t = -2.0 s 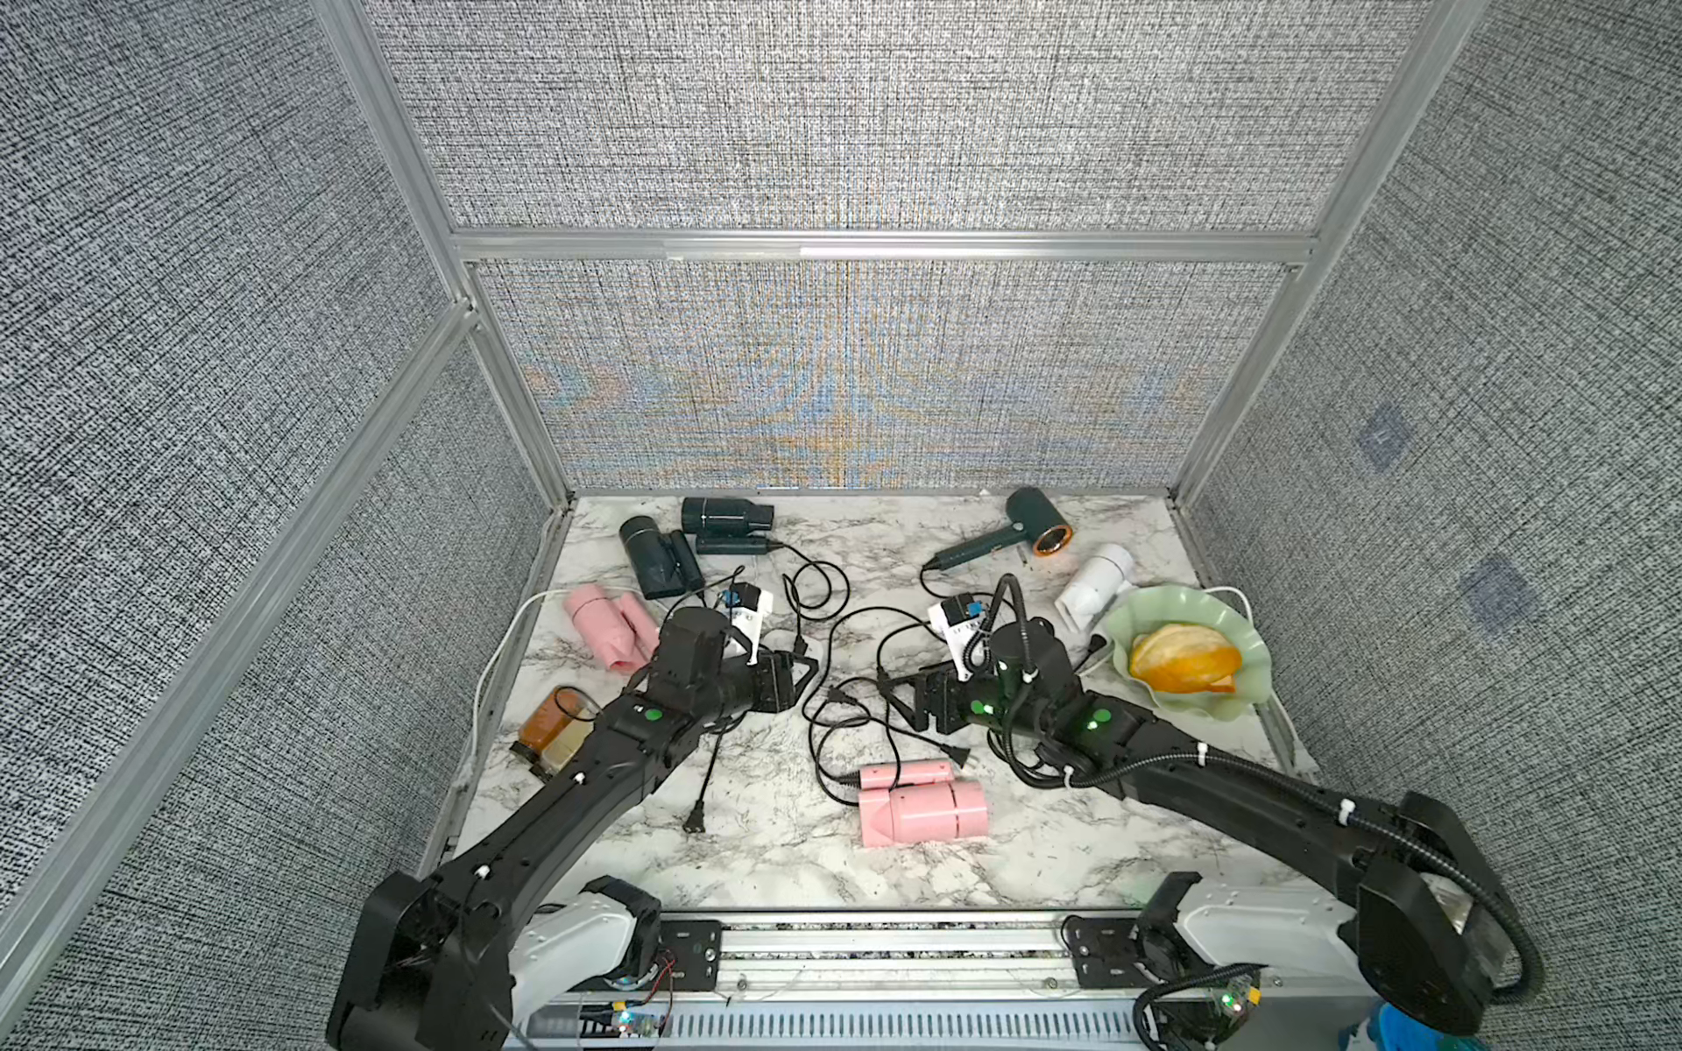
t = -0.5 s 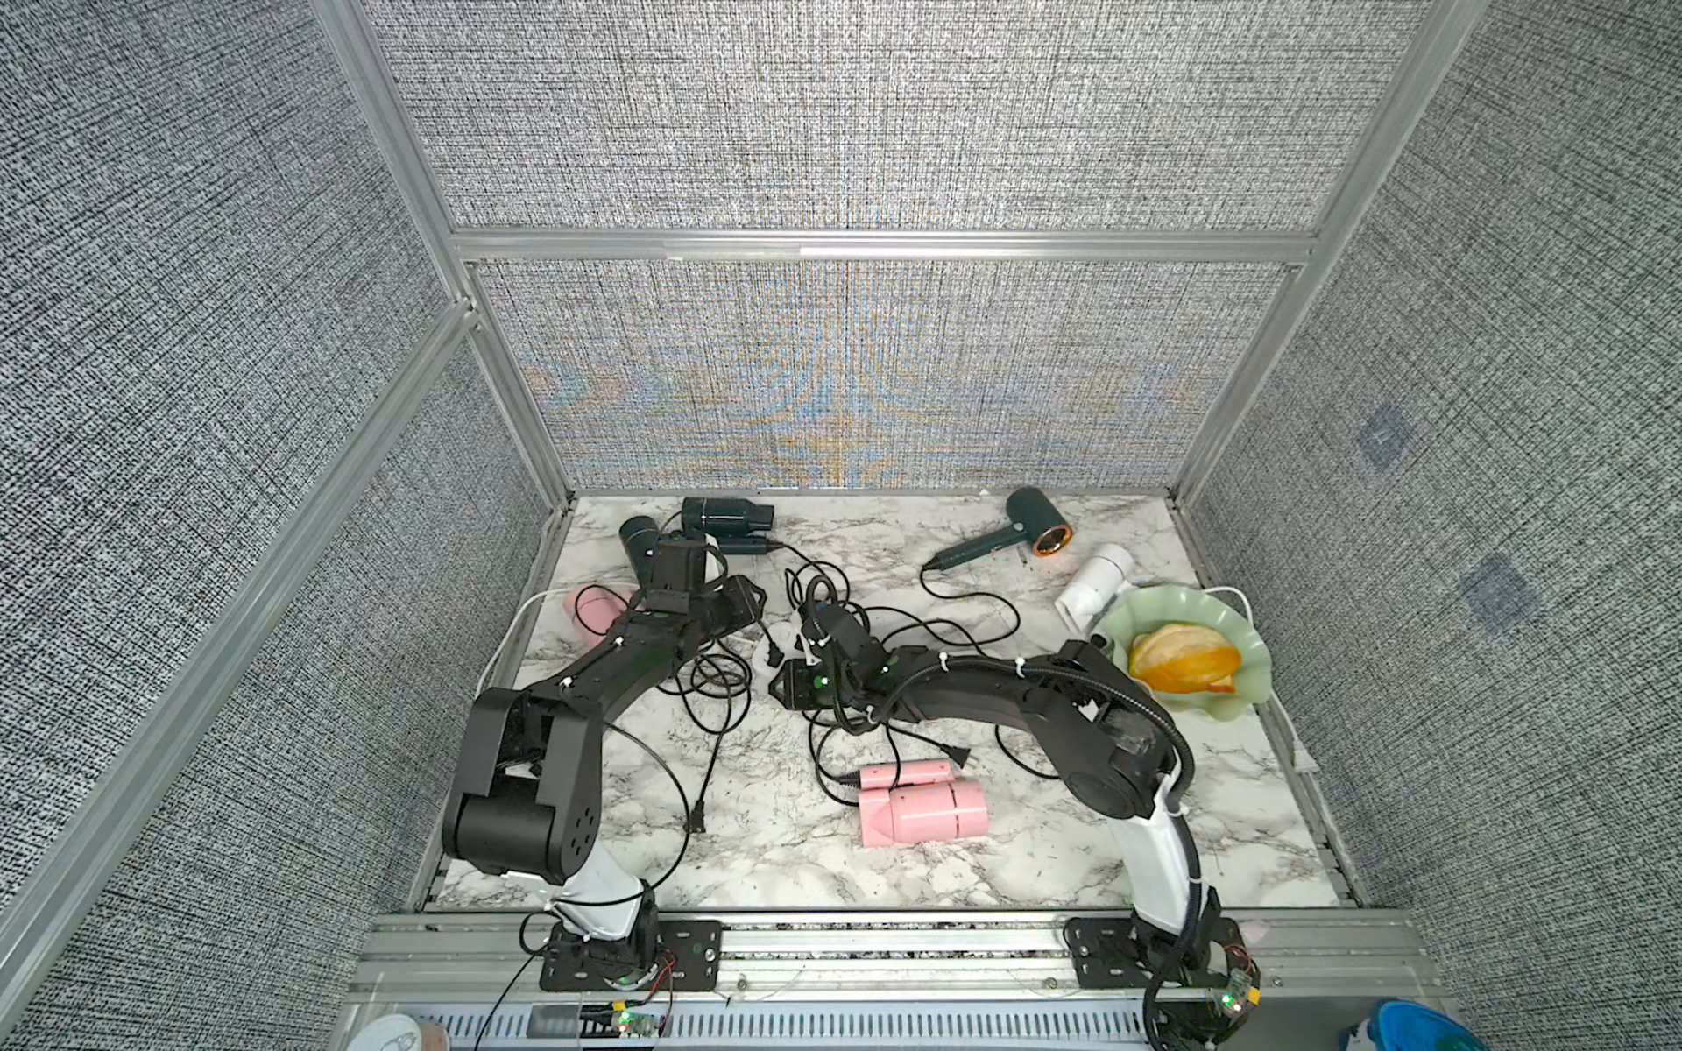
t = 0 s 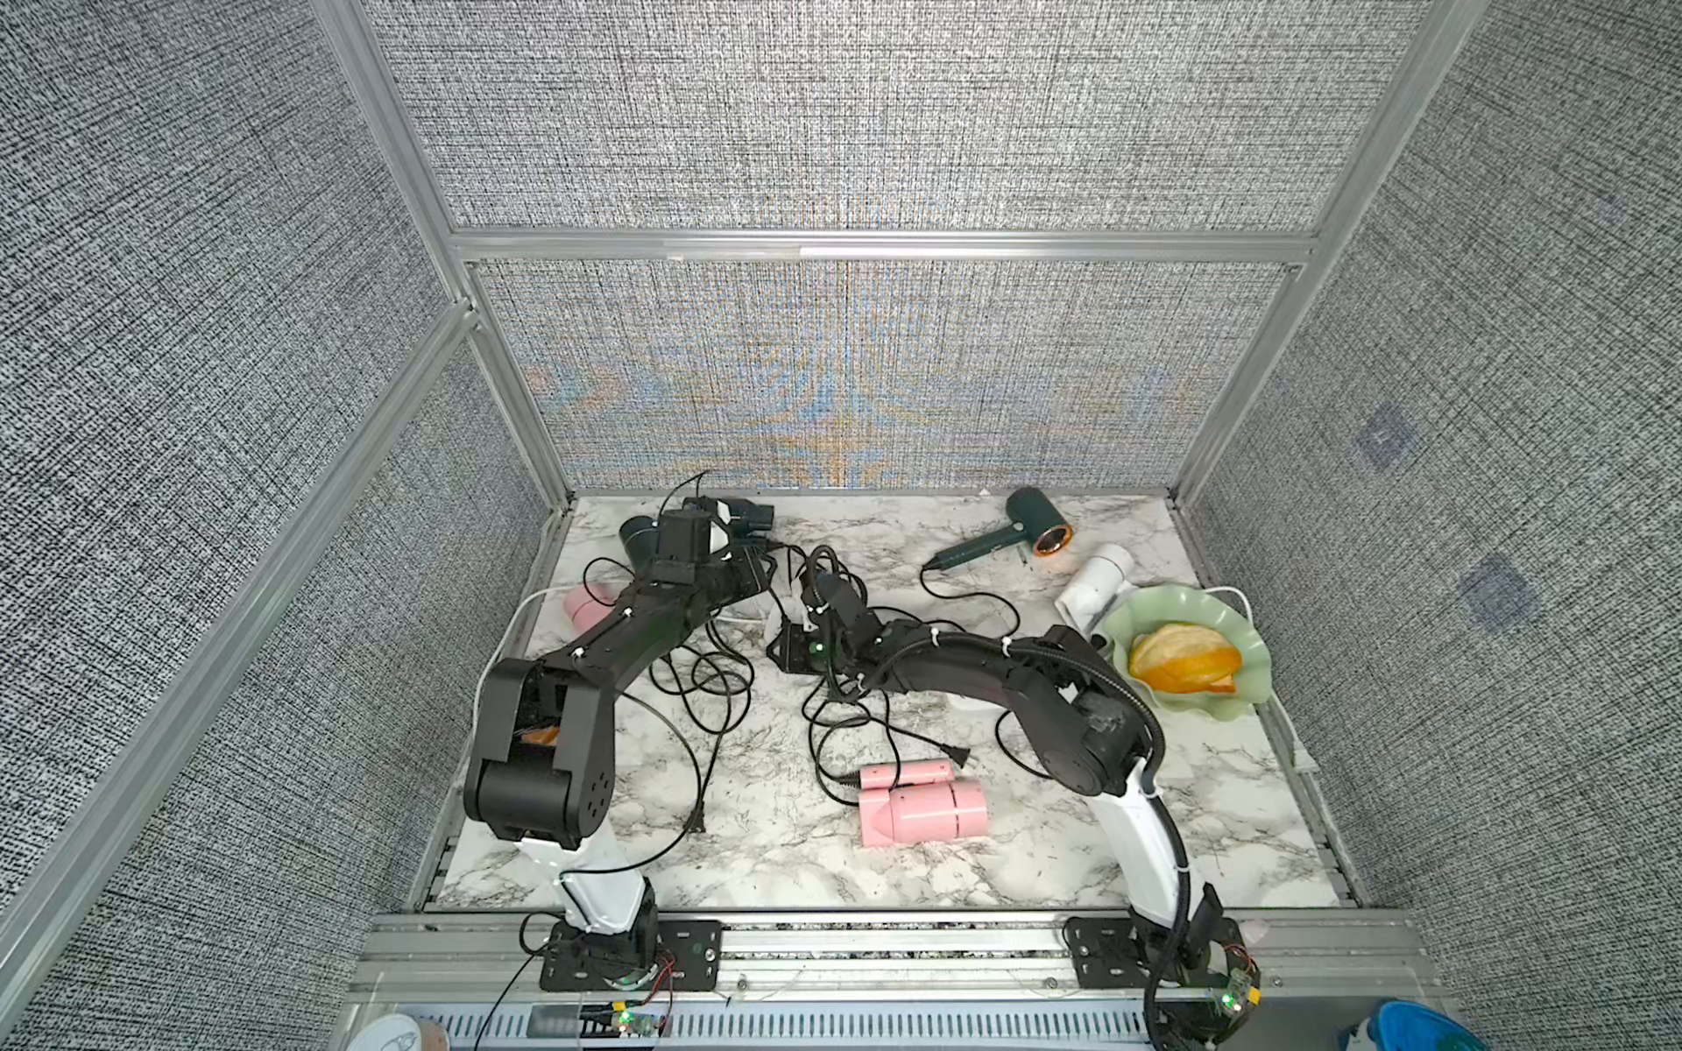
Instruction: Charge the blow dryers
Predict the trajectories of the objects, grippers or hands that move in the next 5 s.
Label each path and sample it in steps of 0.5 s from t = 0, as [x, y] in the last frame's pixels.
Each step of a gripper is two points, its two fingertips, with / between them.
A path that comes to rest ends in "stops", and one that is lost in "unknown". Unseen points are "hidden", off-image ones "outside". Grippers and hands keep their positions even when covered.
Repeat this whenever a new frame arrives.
black plug of the pink blow dryer: [694, 820] [694, 820] [694, 820] [694, 820] [694, 820] [694, 820] [700, 792] [707, 757] [715, 723] [778, 720] [804, 727]
left gripper: [775, 560]/[770, 581] [781, 589]/[773, 610] [764, 641]/[756, 663] [747, 694]/[739, 717] [744, 698]/[734, 722] [746, 694]/[735, 718] [735, 682]/[728, 703] [721, 668]/[717, 685] [707, 654]/[707, 667] [773, 624]/[770, 635] [801, 617]/[798, 628]
right gripper: [770, 644]/[778, 665] [823, 681]/[836, 707] [848, 688]/[860, 716] [873, 695]/[883, 726] [878, 696]/[888, 728] [878, 696]/[888, 728] [878, 696]/[888, 728] [878, 696]/[888, 728] [878, 696]/[888, 728] [823, 692]/[842, 726] [806, 671]/[828, 705]

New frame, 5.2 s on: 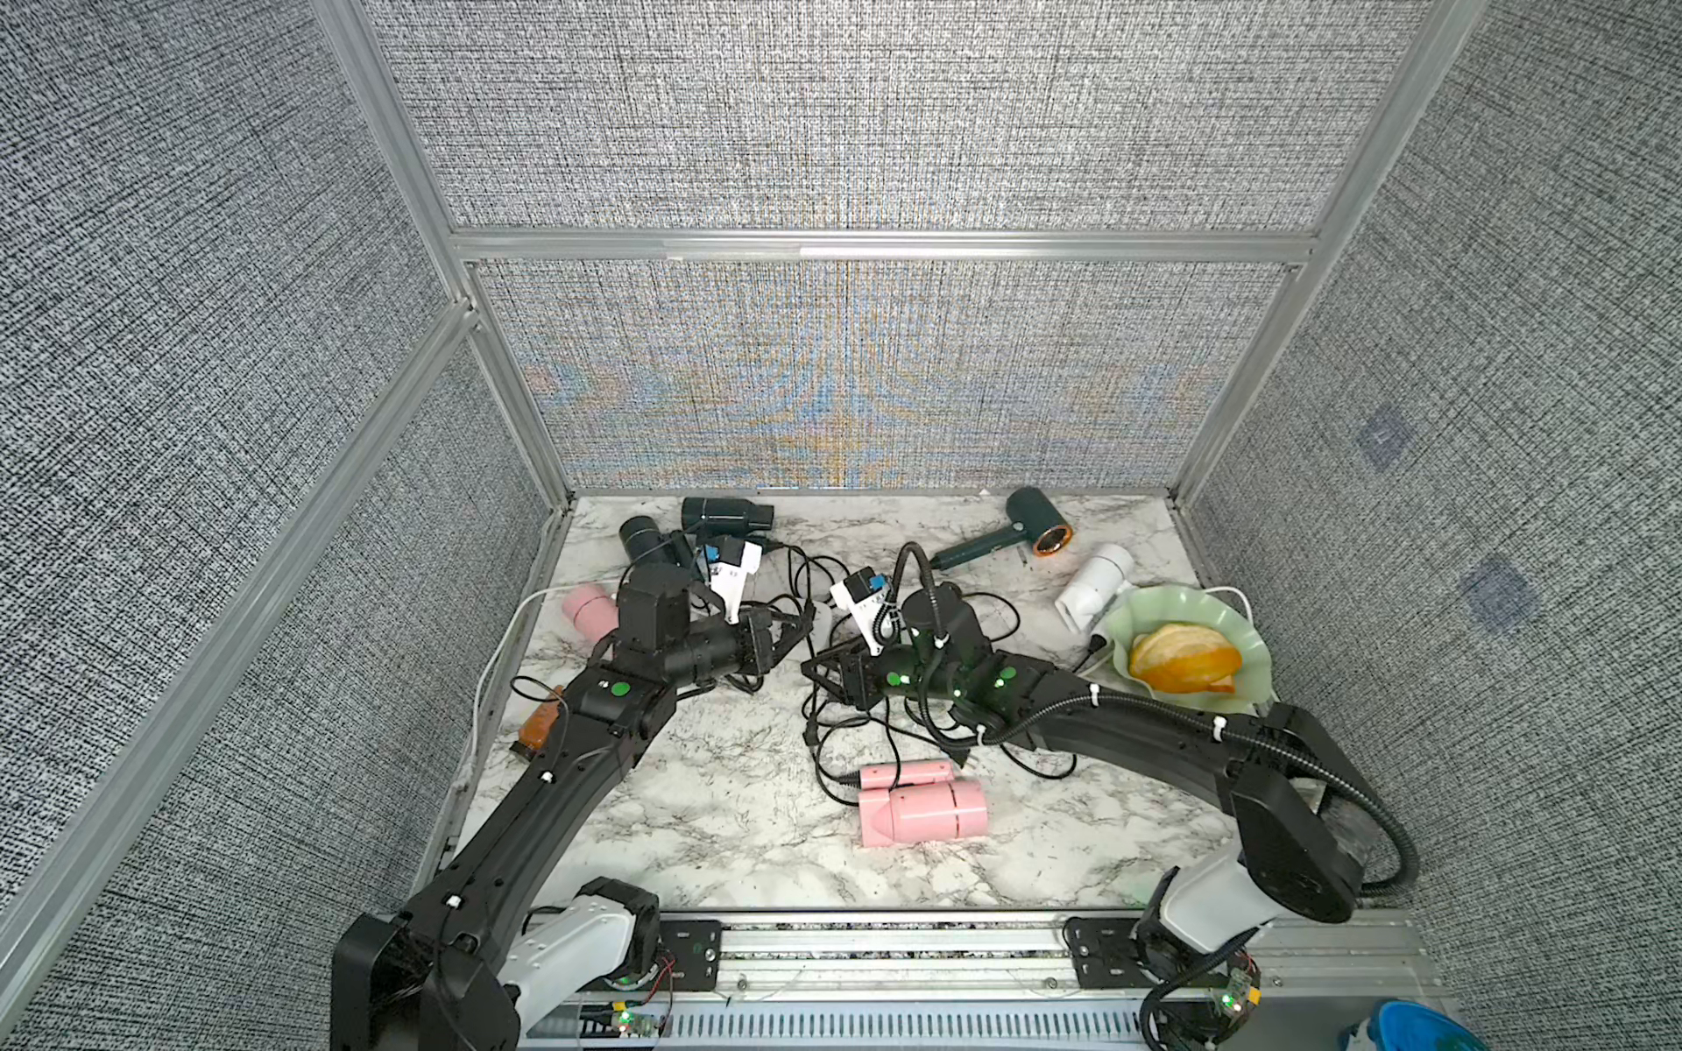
black plug of the pink blow dryer: [810, 730] [795, 713] [805, 707] [811, 707] [812, 704] [815, 704] [820, 701] [829, 699] stops
left gripper: [807, 617]/[804, 628] [804, 583]/[799, 593] [805, 581]/[801, 593] [802, 625]/[799, 638] [794, 682]/[792, 695] [801, 693]/[798, 706] [824, 695]/[818, 711] [847, 697]/[842, 715] stops
right gripper: [804, 662]/[825, 696] [792, 625]/[811, 652] [803, 622]/[813, 637] [811, 627]/[818, 640] [817, 630]/[822, 641] [820, 626]/[825, 636] [819, 625]/[825, 636] [824, 628]/[829, 641] [831, 630]/[836, 643] [835, 631]/[840, 644] [829, 653]/[834, 666]

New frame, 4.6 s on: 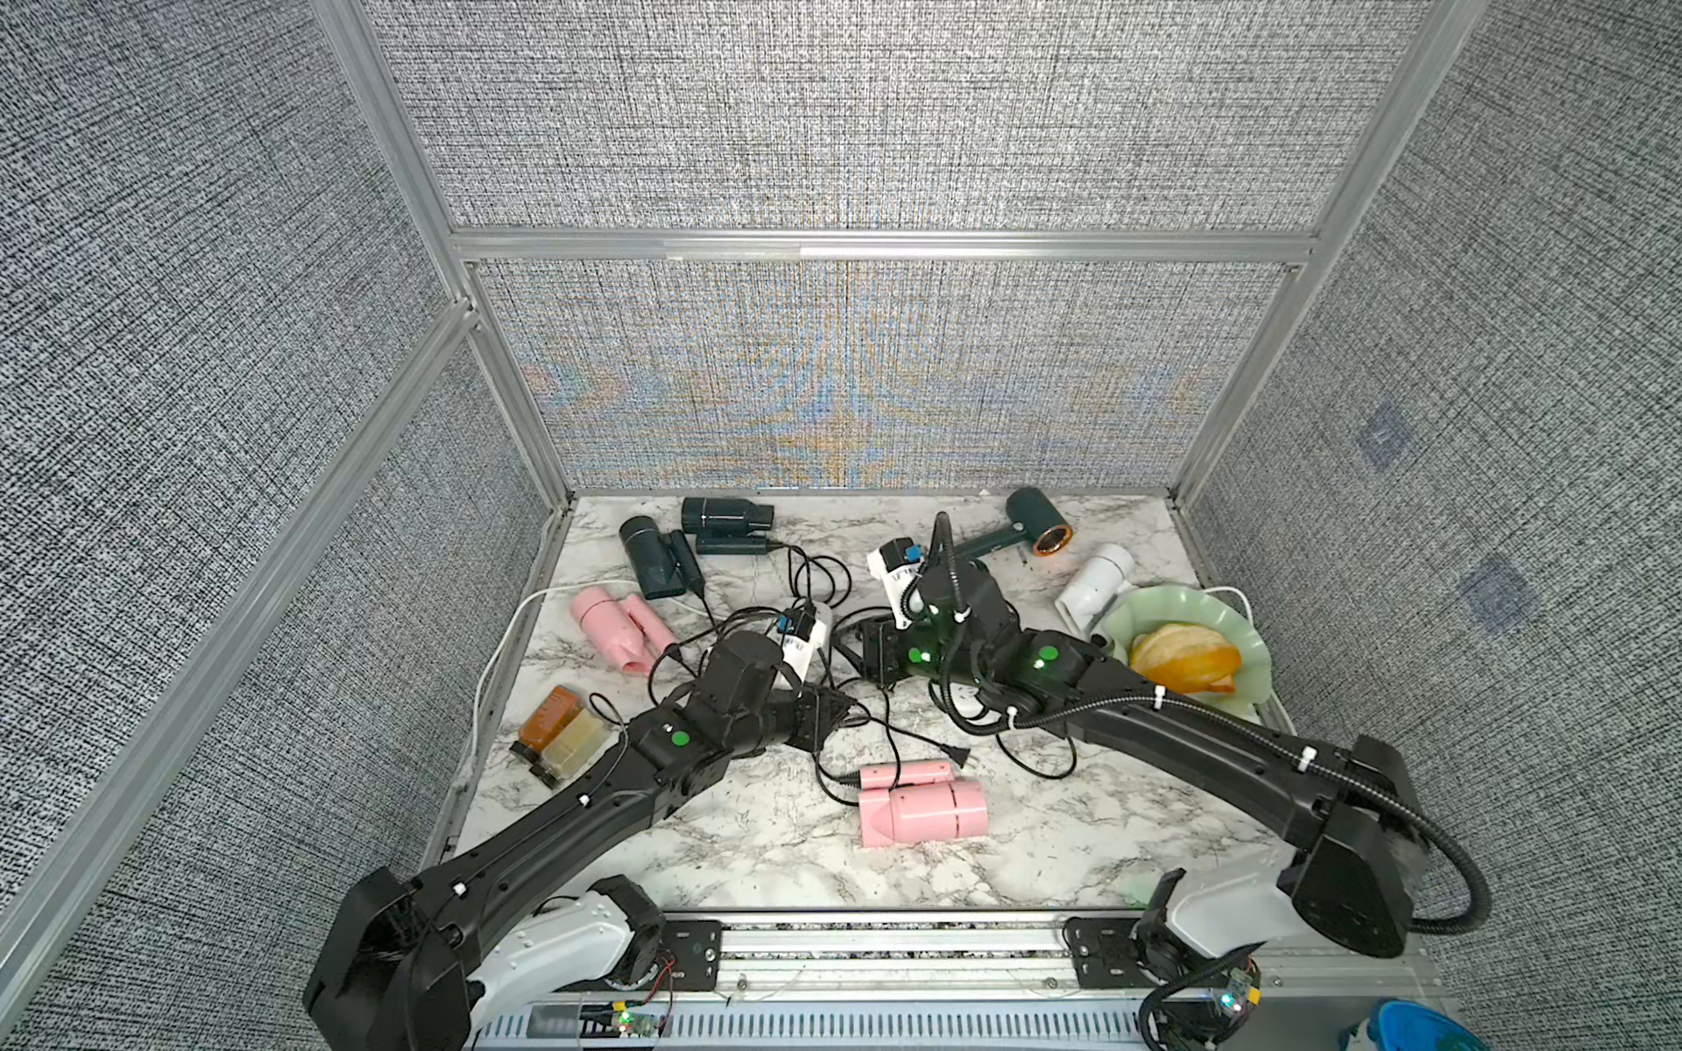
left gripper: [857, 699]/[851, 717] [859, 702]/[854, 717] [862, 704]/[857, 720] [867, 709]/[862, 720] [870, 707]/[865, 717] [868, 702]/[863, 714] [867, 699]/[862, 712] [861, 697]/[855, 712] [853, 693]/[847, 708] [842, 683]/[837, 699] [825, 659]/[818, 673]
right gripper: [838, 636]/[844, 649] [825, 660]/[831, 673] [823, 665]/[831, 678] [833, 660]/[841, 673] [833, 657]/[841, 670] [830, 652]/[838, 667] [828, 649]/[836, 665] [825, 652]/[836, 673] [826, 654]/[842, 681] [835, 654]/[856, 689] [852, 665]/[877, 706]

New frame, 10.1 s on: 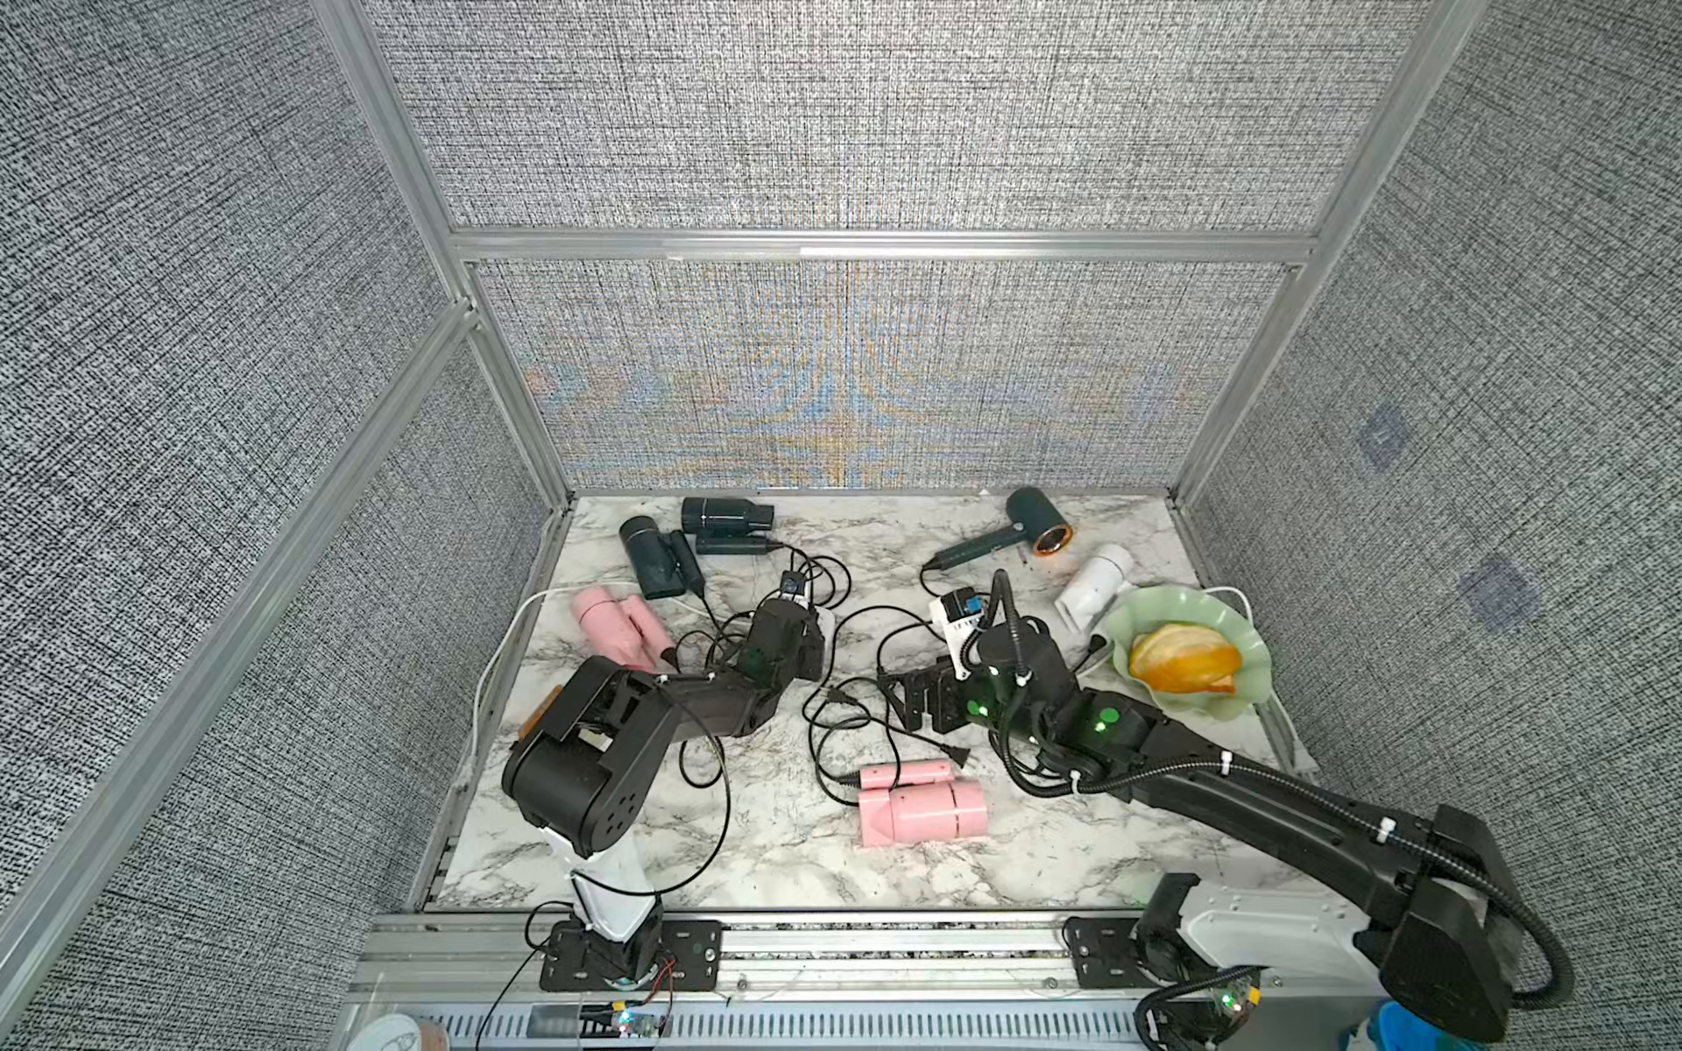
left gripper: [820, 638]/[810, 649] [822, 630]/[812, 641] [808, 628]/[798, 639] [802, 631]/[791, 641] [798, 636]/[786, 646] [796, 642]/[782, 652] [804, 650]/[789, 664] [823, 660]/[808, 681] [841, 669]/[828, 697] [854, 669]/[837, 701] [852, 677]/[833, 709]
right gripper: [880, 675]/[904, 723] [880, 675]/[904, 723] [881, 675]/[905, 723] [883, 675]/[907, 723] [883, 675]/[907, 723] [882, 674]/[907, 722] [897, 670]/[920, 715] [938, 663]/[954, 702] [980, 657]/[988, 688] [986, 664]/[994, 690] [924, 648]/[932, 672]

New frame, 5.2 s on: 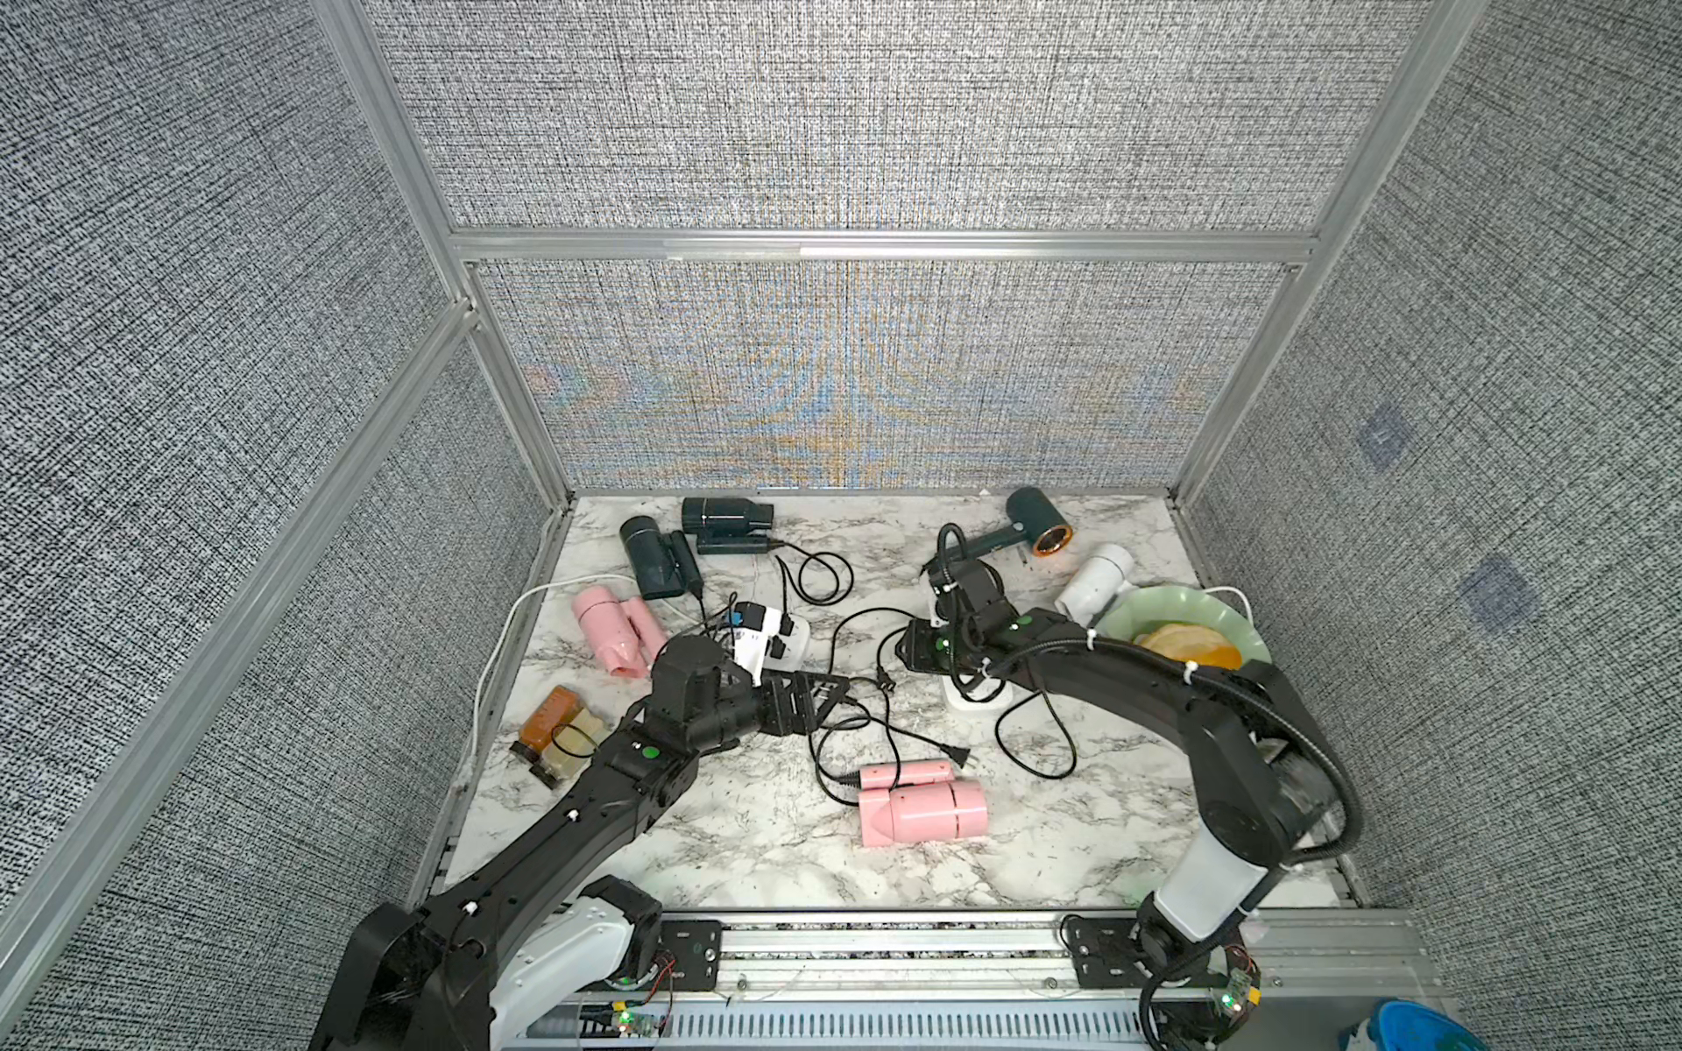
black plug of the green blow dryer: [883, 681] [883, 681] [883, 681] [879, 672] [879, 665] [901, 668] [923, 671] [937, 674] stops
left gripper: [851, 681]/[831, 712] [848, 682]/[830, 716] [846, 688]/[828, 720] [845, 688]/[828, 720] [846, 688]/[831, 718] [859, 685]/[846, 710] [873, 682]/[861, 701] [889, 674]/[879, 690] [911, 659]/[903, 673] [928, 646]/[923, 660] [928, 646]/[925, 660]
right gripper: [899, 641]/[907, 665] [892, 631]/[900, 655] [883, 636]/[893, 657] [873, 637]/[883, 651] [868, 638]/[878, 646] [886, 636]/[894, 646] [904, 634]/[910, 646] [915, 631]/[921, 644] stops

